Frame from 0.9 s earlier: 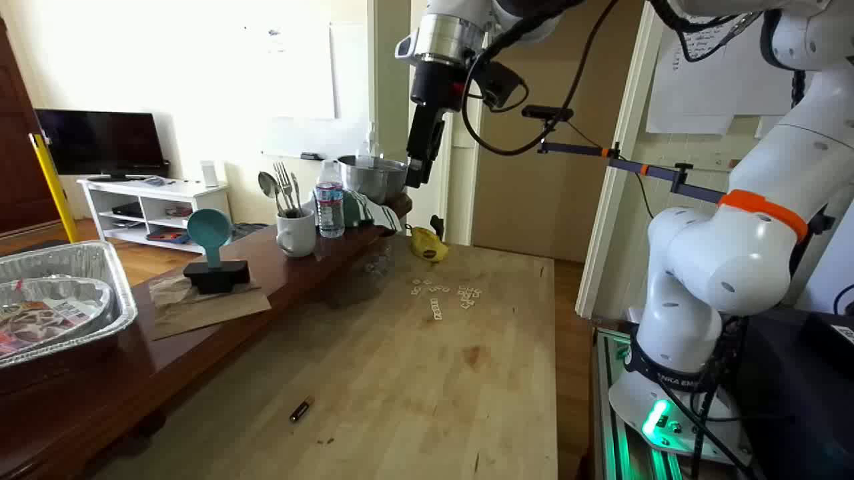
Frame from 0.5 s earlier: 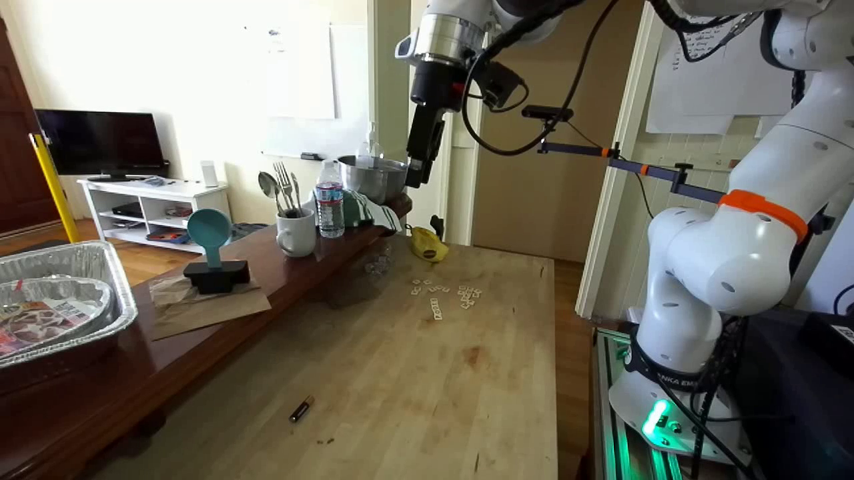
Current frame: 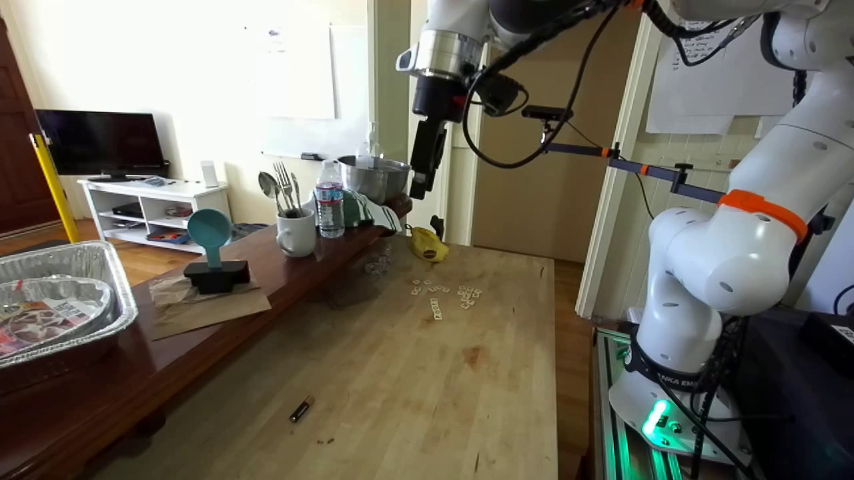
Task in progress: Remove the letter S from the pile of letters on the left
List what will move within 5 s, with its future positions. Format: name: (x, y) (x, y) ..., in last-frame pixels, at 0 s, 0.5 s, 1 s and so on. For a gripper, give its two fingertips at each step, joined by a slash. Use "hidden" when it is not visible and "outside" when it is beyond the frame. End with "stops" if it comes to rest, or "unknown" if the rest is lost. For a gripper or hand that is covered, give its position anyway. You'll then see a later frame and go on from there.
gripper: (425, 189)/(418, 197) (423, 220)/(423, 234) (443, 240)/(446, 255) (448, 242)/(450, 256) (449, 254)/(454, 270) (443, 273)/(444, 281) (440, 286)/(440, 286) (442, 288)/(442, 288) (442, 289)/(442, 289) (440, 289)/(440, 289) (432, 296)/(432, 296)

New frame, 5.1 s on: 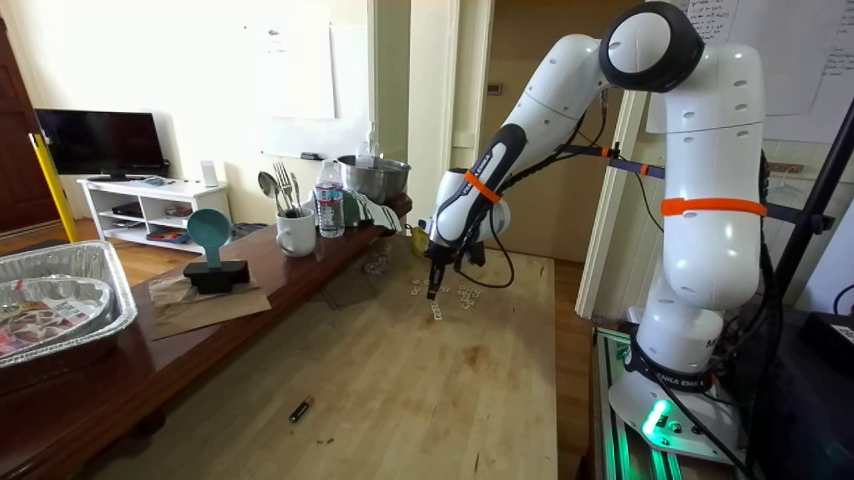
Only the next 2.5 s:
letter S tile: (434, 300) (434, 300) (439, 293) (446, 288) stops

